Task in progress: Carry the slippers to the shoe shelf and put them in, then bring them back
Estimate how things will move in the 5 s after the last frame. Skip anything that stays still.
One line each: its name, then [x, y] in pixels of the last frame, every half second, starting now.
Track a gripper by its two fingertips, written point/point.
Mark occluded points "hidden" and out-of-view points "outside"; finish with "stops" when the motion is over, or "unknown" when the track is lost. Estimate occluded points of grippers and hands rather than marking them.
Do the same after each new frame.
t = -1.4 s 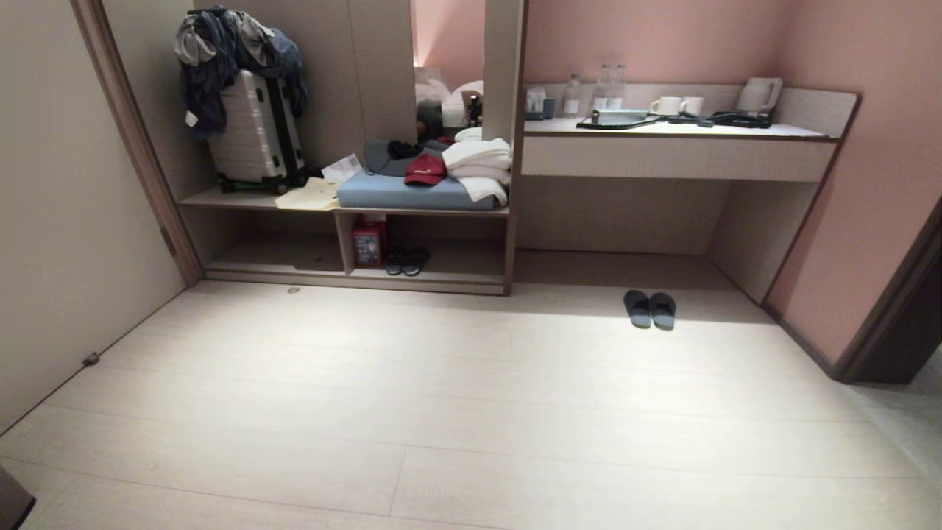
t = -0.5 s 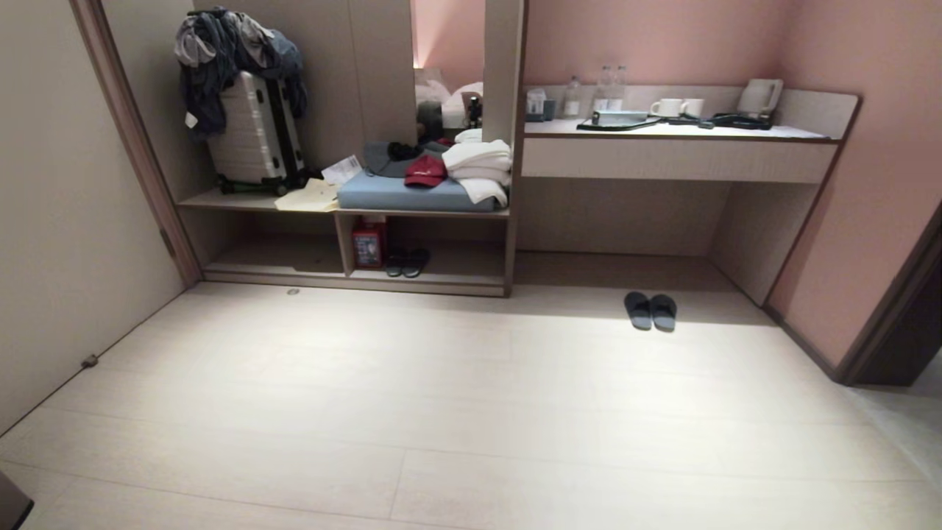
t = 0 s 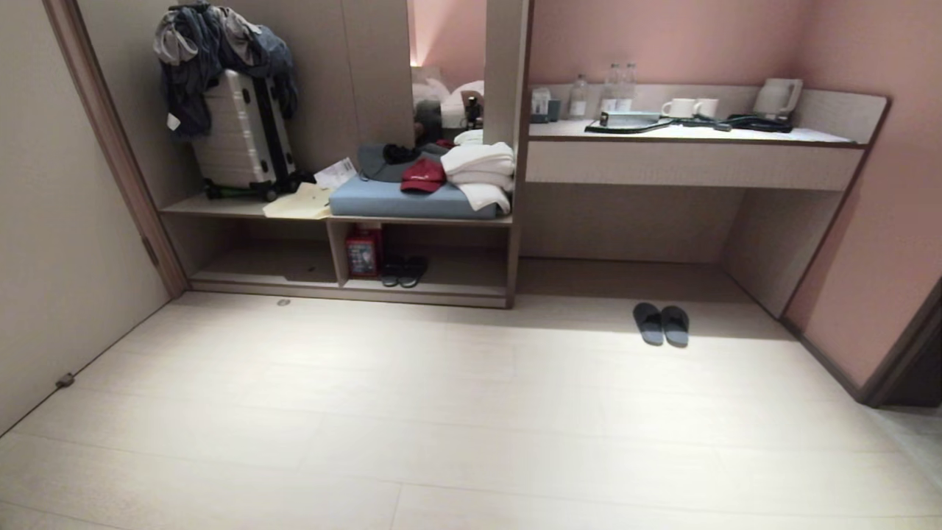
dark gray slipper: [648, 324] [659, 340] [671, 355] [684, 373] [701, 395] [719, 419] [739, 447] [759, 474] [760, 478] [733, 484] [701, 487]
dark gray slipper: [676, 325] [689, 342] [702, 358] [717, 376] [734, 398] [755, 423] [778, 450] [799, 477] [801, 483] [774, 488] [743, 493]

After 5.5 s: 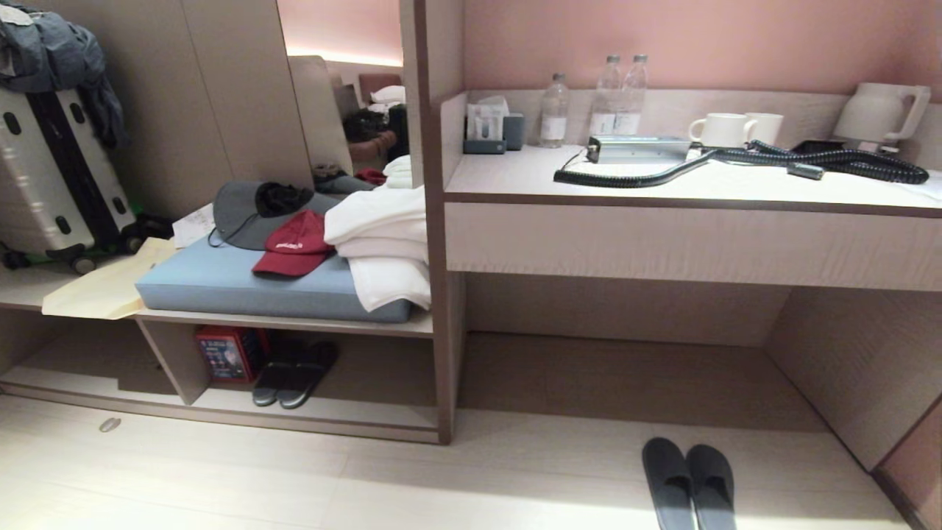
dark gray slipper: [668, 490] [634, 492] [599, 493] [592, 480] [593, 458] [595, 436] [600, 414] [605, 394] [611, 374] [618, 355] [627, 334]
dark gray slipper: [712, 496] [678, 498] [643, 499] [636, 487] [637, 465] [641, 443] [644, 423] [651, 403] [659, 383] [667, 363] [679, 344]

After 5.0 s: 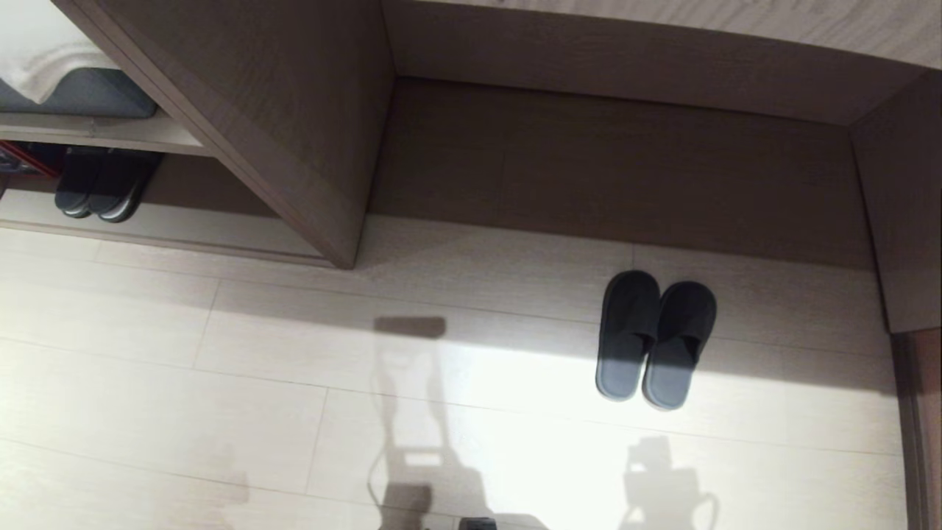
dark gray slipper: [627, 334] [638, 315] [653, 296] [673, 276] [698, 255] [718, 242] stops
dark gray slipper: [679, 344] [693, 326] [712, 308] [737, 289] [767, 271] [789, 258] stops
robot's right gripper: outside outside outside outside outside outside outside [899, 418]/[902, 418] [772, 323]/[827, 322] [747, 297]/[821, 302] [727, 265]/[803, 272]

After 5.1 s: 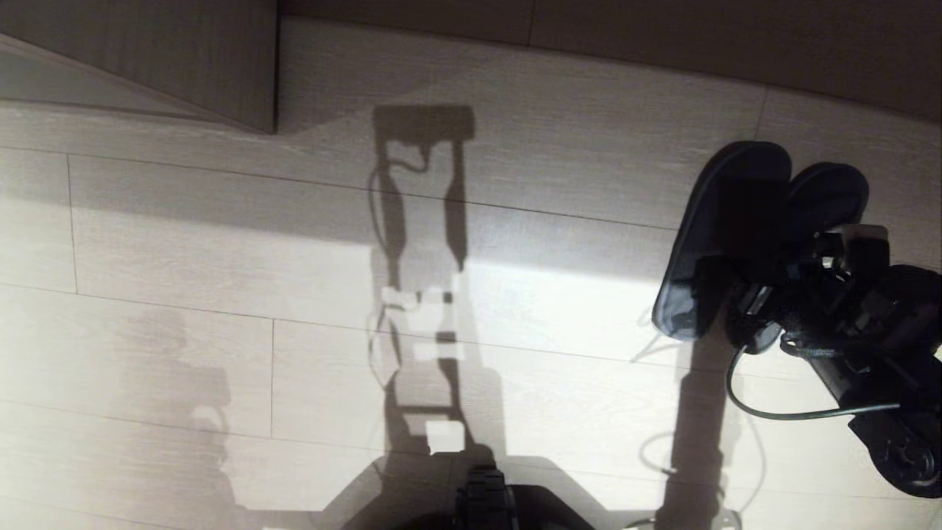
dark gray slipper: [721, 240] [721, 232] [727, 229] [748, 234] [797, 255] [884, 316] [939, 375] hidden hidden hidden hidden
dark gray slipper: [793, 258] [802, 242] [813, 237] [838, 236] [871, 251] [913, 275] hidden hidden hidden hidden hidden
robot's right gripper: [726, 257]/[803, 264] [726, 225]/[805, 226] [741, 221]/[776, 221] [773, 217]/[776, 217] [817, 229]/[820, 228] [915, 274]/[918, 273] outside outside outside outside outside

